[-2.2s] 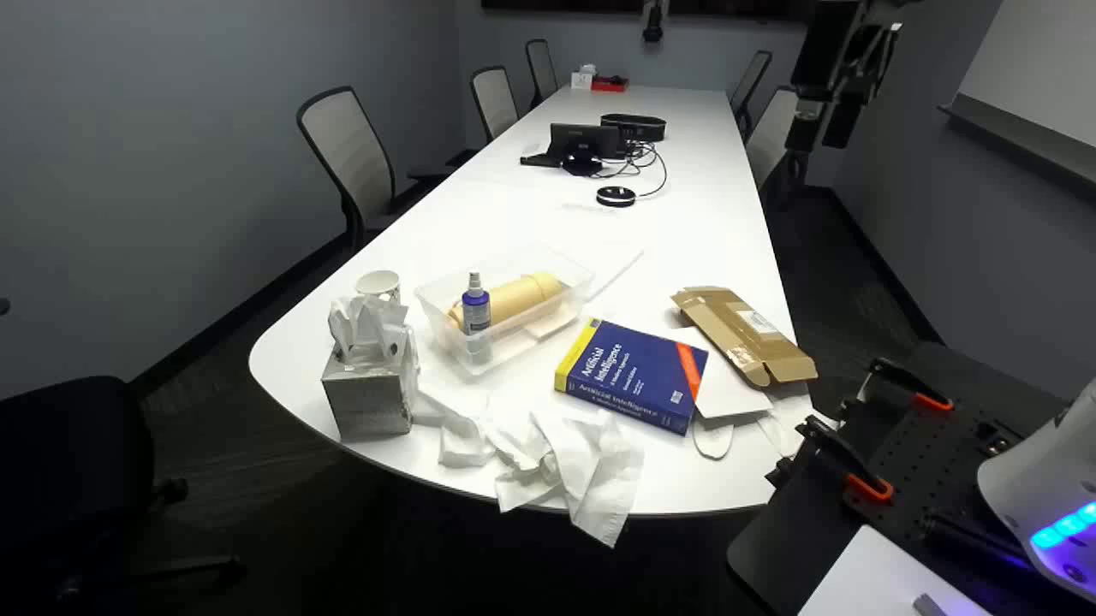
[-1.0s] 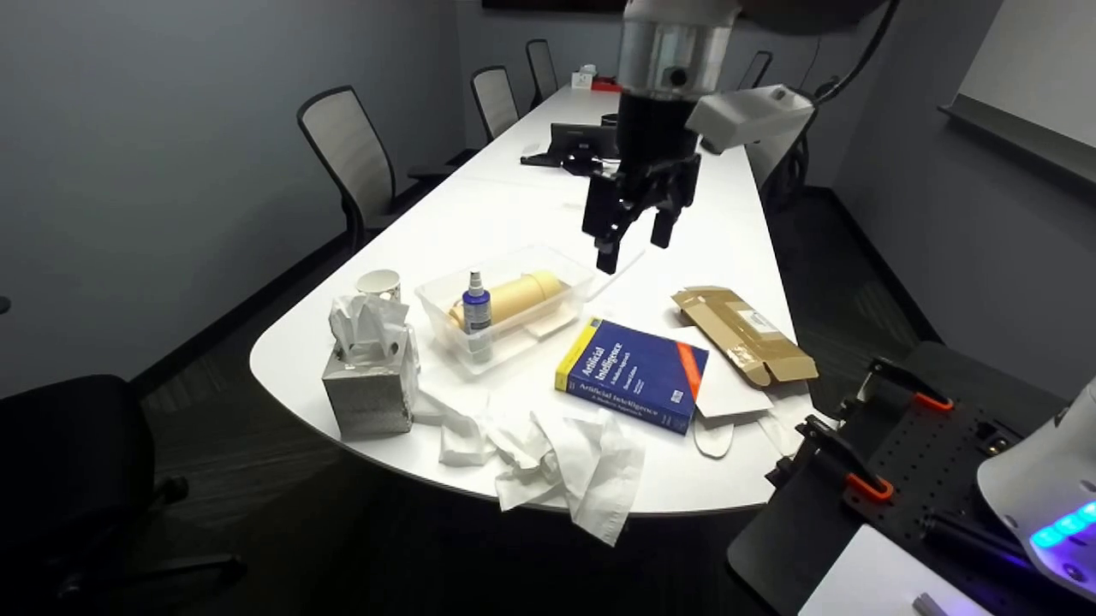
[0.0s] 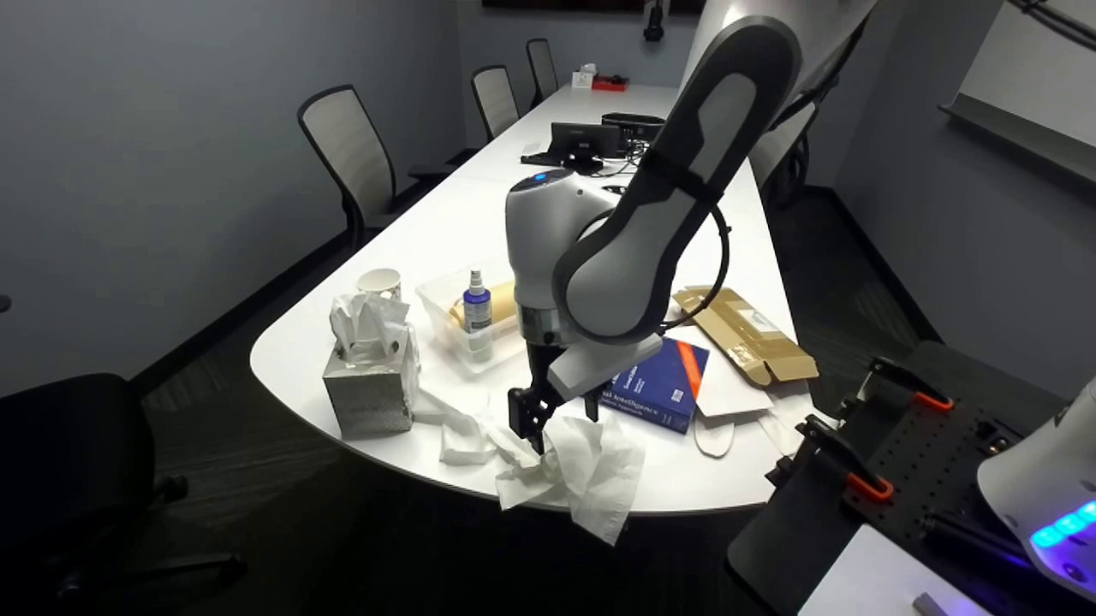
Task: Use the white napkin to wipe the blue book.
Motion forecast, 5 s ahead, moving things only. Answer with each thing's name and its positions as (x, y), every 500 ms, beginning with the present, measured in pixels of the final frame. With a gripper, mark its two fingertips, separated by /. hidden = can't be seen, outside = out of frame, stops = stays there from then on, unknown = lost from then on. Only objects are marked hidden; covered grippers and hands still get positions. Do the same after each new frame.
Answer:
crumpled white napkin: (572, 469) (572, 469) (569, 472) (560, 473) (566, 449) (586, 388) (611, 379) (637, 370) (653, 381) (669, 390) (668, 382)
gripper: (588, 418)/(539, 448) (586, 436)/(540, 464) (565, 444)/(529, 465) (543, 455)/(533, 461) (548, 441)/(542, 444) (578, 366)/(572, 368) (623, 344)/(617, 345) (627, 347)/(621, 348) (639, 356)/(633, 356) (659, 368)/(652, 368) (672, 367)/(666, 367)

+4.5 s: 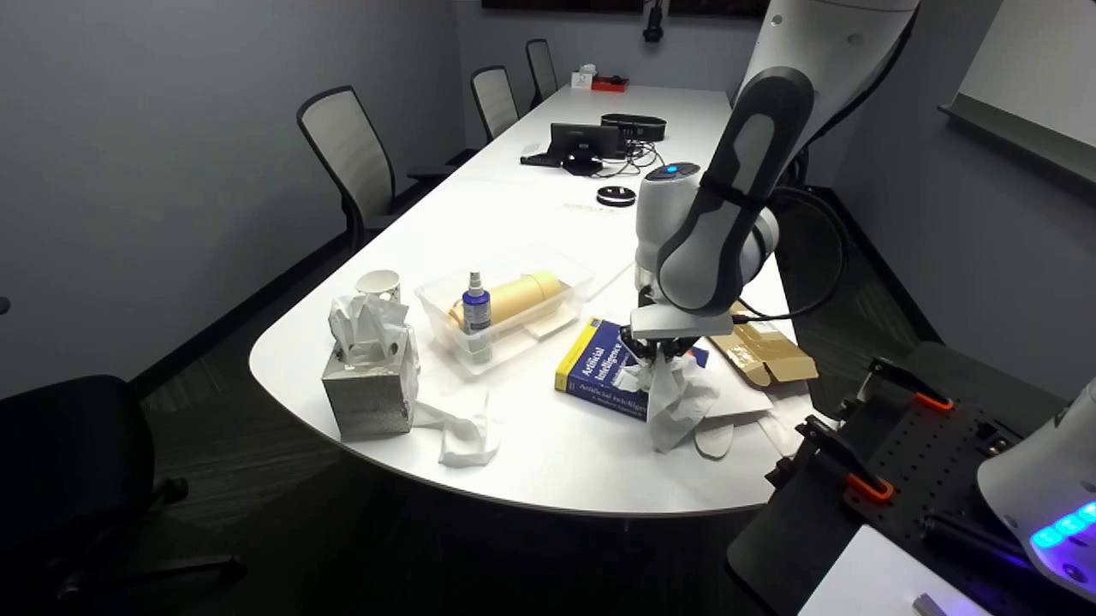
crumpled white napkin: (670, 390) (667, 382) (658, 373) (639, 364) (616, 363) (623, 371) (651, 388) (672, 391) (680, 378) (646, 367) (611, 355)
gripper: (660, 369)/(654, 369) (671, 365)/(665, 366) (649, 344)/(643, 344) (632, 338)/(626, 338) (612, 335)/(607, 333) (617, 348)/(611, 346) (644, 367)/(638, 366) (685, 373)/(679, 373) (675, 352)/(668, 351) (641, 330)/(635, 329) (611, 325)/(606, 324)

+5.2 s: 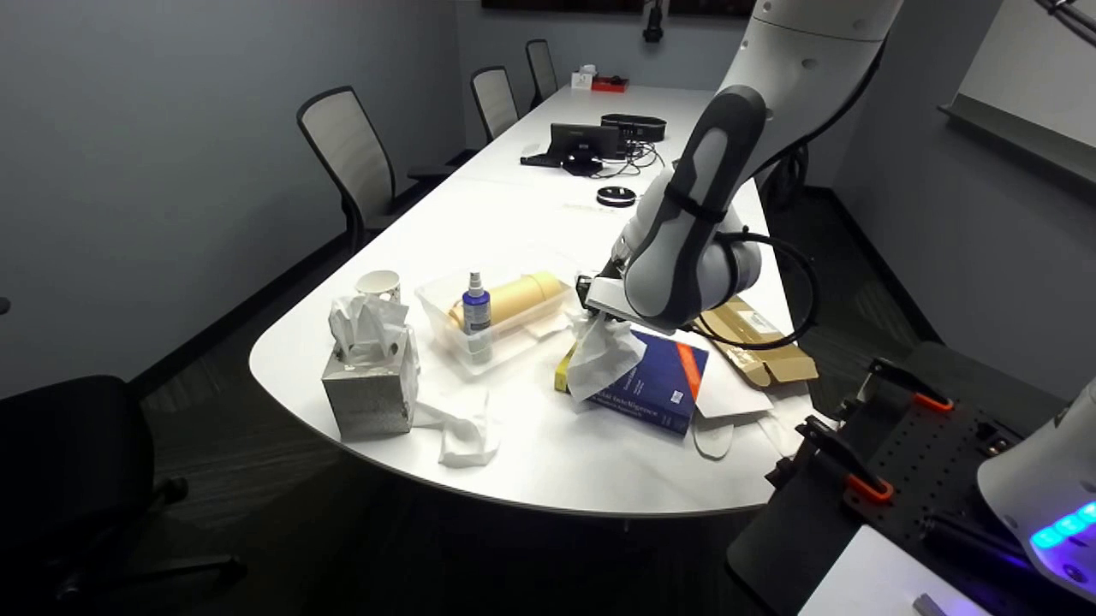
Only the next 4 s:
crumpled white napkin: (598, 351) (624, 371) (651, 392) (673, 395) (598, 364) (553, 408) (546, 423) (544, 431) (541, 440)
gripper: (598, 321)/(592, 319) (599, 352)/(593, 350) (646, 378)/(641, 376) (669, 369)/(662, 368) (591, 341)/(584, 340) (538, 382)/(531, 383) (533, 397)/(527, 399) (532, 398)/(513, 404) (544, 375)/(496, 389)

